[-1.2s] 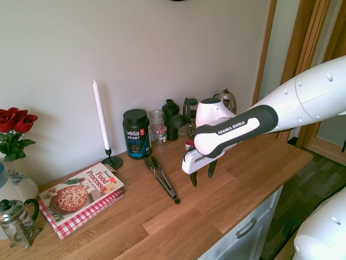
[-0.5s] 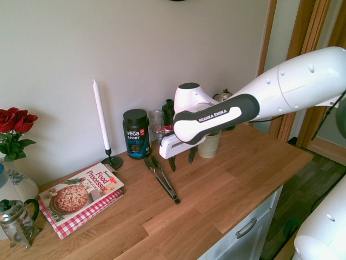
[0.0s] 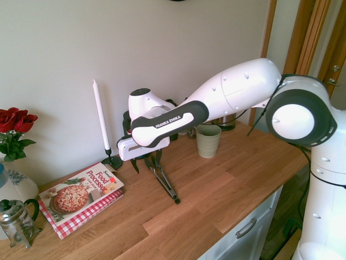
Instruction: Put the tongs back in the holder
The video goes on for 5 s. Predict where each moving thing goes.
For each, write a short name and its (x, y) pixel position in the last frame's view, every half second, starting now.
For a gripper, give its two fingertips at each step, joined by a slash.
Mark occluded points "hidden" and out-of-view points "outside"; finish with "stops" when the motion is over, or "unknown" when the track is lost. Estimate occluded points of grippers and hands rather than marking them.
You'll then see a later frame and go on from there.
black and steel tongs: (162, 178) (162, 178) (162, 178) (162, 178) (162, 178) (161, 178) (161, 178) (161, 176) (163, 165) (164, 148) (172, 117)
robot gripper: (138, 173)/(157, 166) (134, 174)/(153, 166) (138, 174)/(157, 167) (142, 176)/(160, 169) (144, 178)/(159, 172) (147, 177)/(158, 172) (150, 175)/(157, 172) (152, 171)/(156, 169) (155, 157)/(158, 155) (157, 139)/(160, 138) (166, 109)/(169, 109)

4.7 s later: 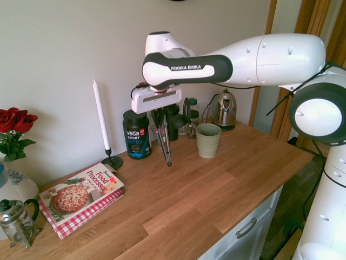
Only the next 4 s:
black and steel tongs: (163, 136) (179, 100) (199, 91) (206, 96) (206, 108) (207, 118) (207, 124) (204, 126) (199, 123)
robot gripper: (158, 128)/(161, 127) (174, 93)/(177, 92) (194, 83)/(197, 83) (202, 88)/(205, 87) (202, 100)/(205, 99) (203, 110)/(206, 109) (203, 116)/(205, 115) (200, 119)/(206, 118) (198, 115)/(210, 113)

